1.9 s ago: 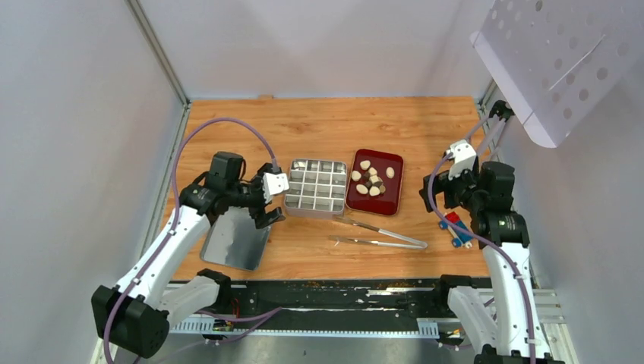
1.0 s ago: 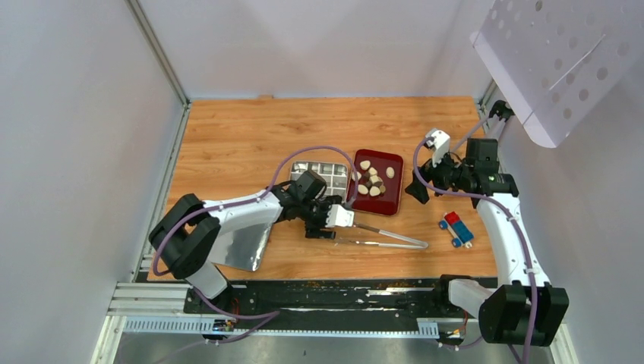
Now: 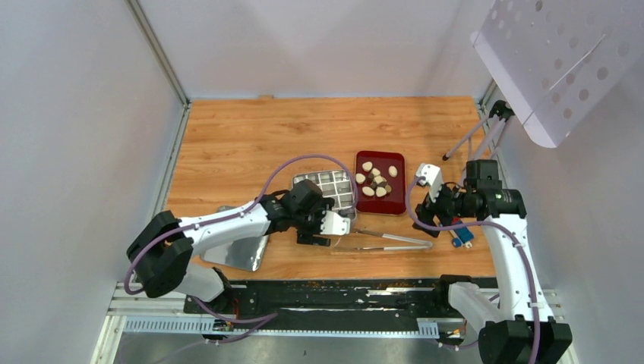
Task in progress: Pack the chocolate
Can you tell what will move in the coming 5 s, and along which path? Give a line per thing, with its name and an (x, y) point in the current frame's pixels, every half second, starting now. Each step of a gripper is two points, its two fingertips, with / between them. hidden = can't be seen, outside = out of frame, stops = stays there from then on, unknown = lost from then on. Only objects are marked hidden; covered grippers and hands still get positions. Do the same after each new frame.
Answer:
metal tongs: (382, 240) (382, 240) (382, 242) (380, 237) (379, 236) (379, 237) (386, 239) (392, 218) (390, 206) (392, 201) (394, 197)
robot's left gripper: (321, 213)/(318, 237) (296, 191)/(298, 215) (297, 180)/(303, 206) (314, 198)/(316, 224) (344, 222)/(341, 239) (363, 242)/(363, 255) (368, 252)/(368, 252) (367, 224)/(367, 224) (364, 216)/(364, 216) (366, 206)/(366, 206) (365, 206)/(365, 206)
robot's right gripper: (413, 226)/(423, 206) (401, 234)/(404, 219) (395, 247)/(394, 238) (392, 242)/(392, 228) (413, 205)/(422, 189) (428, 196)/(443, 185) (425, 206)/(440, 195) (411, 224)/(420, 195) (391, 206)/(395, 178) (381, 211)/(383, 183) (381, 207)/(384, 182)

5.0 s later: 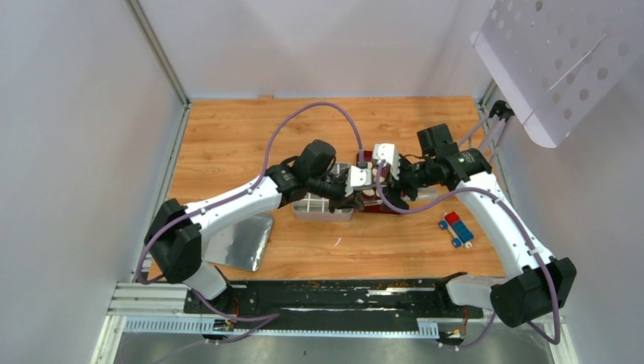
metal tongs: (394, 197) (394, 196) (397, 191) (404, 184) (420, 177) (424, 176) (424, 167) (422, 167) (420, 170) (420, 169) (420, 164)
robot's left gripper: (364, 207)/(364, 207) (363, 206)/(363, 206) (336, 172)/(340, 189) (286, 160)/(297, 173) (272, 166)/(284, 177) (268, 169)/(281, 178) stops
robot's right gripper: (381, 208)/(384, 182) (383, 203)/(384, 191) (387, 199)/(390, 190) (410, 186)/(415, 178) (421, 180)/(429, 175) (420, 181)/(428, 177) (421, 168)/(429, 164) (419, 171)/(427, 167) (416, 174)/(425, 170) (416, 173)/(425, 169) (417, 163)/(426, 159)

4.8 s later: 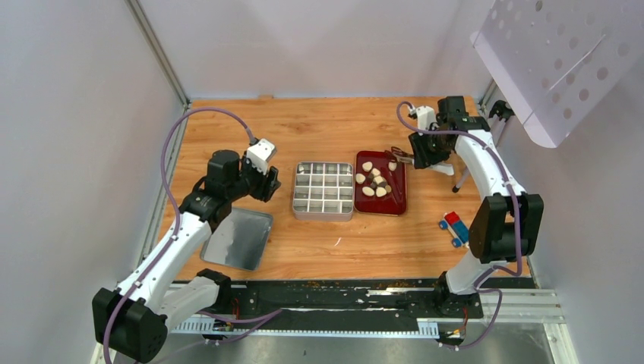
metal tongs: (420, 162) (420, 167) (418, 171) (409, 169) (401, 167) (391, 167) (381, 167) (377, 166) (376, 165) (394, 165) (406, 166)
white chocolate piece: (392, 166) (392, 166) (390, 167) (379, 165) (368, 163) (355, 163) (345, 166) (343, 165) (345, 169) stops
robot's left gripper: (267, 174)/(280, 183) (267, 175)/(280, 184) (266, 175)/(279, 183) (266, 176)/(279, 185) (265, 176)/(279, 184) (261, 175)/(275, 182) (257, 176)/(271, 184) stops
robot's right gripper: (417, 167)/(425, 163) (416, 170)/(425, 166) (415, 175)/(425, 171) (413, 181)/(422, 177) (413, 170)/(421, 166) (388, 173)/(395, 167) (379, 175)/(385, 170) (376, 172)/(382, 166) (375, 170)/(382, 163) (384, 169)/(389, 164) (403, 173)/(411, 167)

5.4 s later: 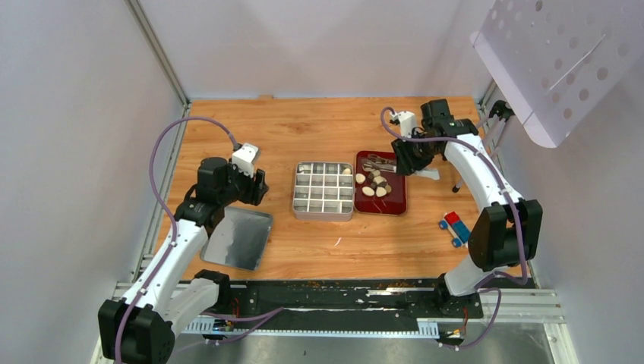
metal tongs: (401, 168) (399, 169) (398, 169) (400, 169) (404, 168) (403, 158) (374, 167) (368, 169) (368, 167) (385, 168) (410, 175)
white chocolate piece: (367, 166) (369, 167) (369, 166) (372, 164) (377, 160) (370, 150) (337, 165) (332, 168) stops
robot's right gripper: (399, 173)/(406, 168) (396, 173)/(405, 168) (394, 175)/(402, 170) (400, 173)/(409, 168) (403, 173)/(410, 168) (400, 163)/(407, 158) (375, 172)/(380, 167) (369, 174)/(373, 168) (368, 173)/(374, 166) (394, 170)/(399, 165) (407, 179)/(415, 175)

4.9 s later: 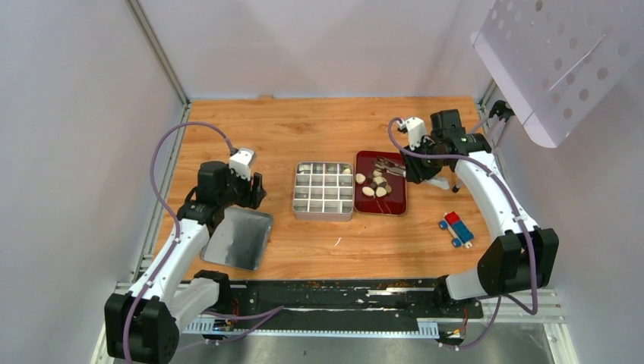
metal tongs: (411, 174) (407, 177) (406, 175) (410, 167) (406, 169) (402, 164) (382, 162) (360, 163) (357, 164) (354, 164) (370, 163)
white chocolate piece: (377, 172) (376, 172) (377, 169) (377, 164) (375, 160) (375, 159) (349, 159) (322, 162) (320, 164) stops
robot's right gripper: (408, 179)/(415, 174) (405, 181)/(412, 177) (406, 180)/(414, 175) (406, 173)/(414, 168) (403, 175)/(412, 170) (401, 172)/(409, 167) (389, 160)/(396, 154) (359, 169)/(364, 163) (353, 173)/(358, 167) (353, 171)/(359, 164) (363, 166)/(369, 160)

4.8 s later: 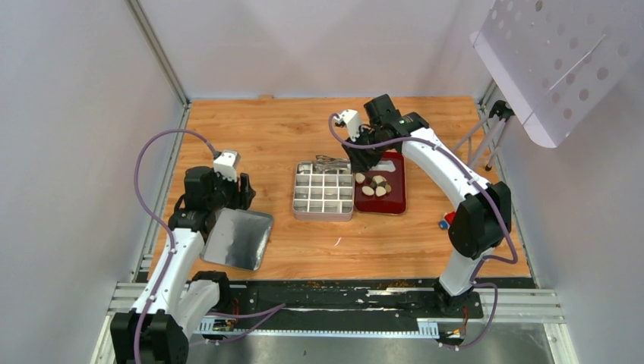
metal tongs: (353, 165) (398, 163) (410, 178) (408, 176) (404, 175) (405, 174) (403, 172) (386, 164) (356, 162) (341, 164) (339, 165)
robot's right gripper: (355, 170)/(360, 163) (404, 169)/(410, 164) (410, 185)/(417, 180) (403, 180)/(411, 174) (400, 181)/(407, 176) (402, 179)/(410, 173) (402, 177)/(409, 172) (391, 165)/(397, 159) (353, 164)/(358, 158) (341, 170)/(345, 163) (339, 170)/(344, 162)

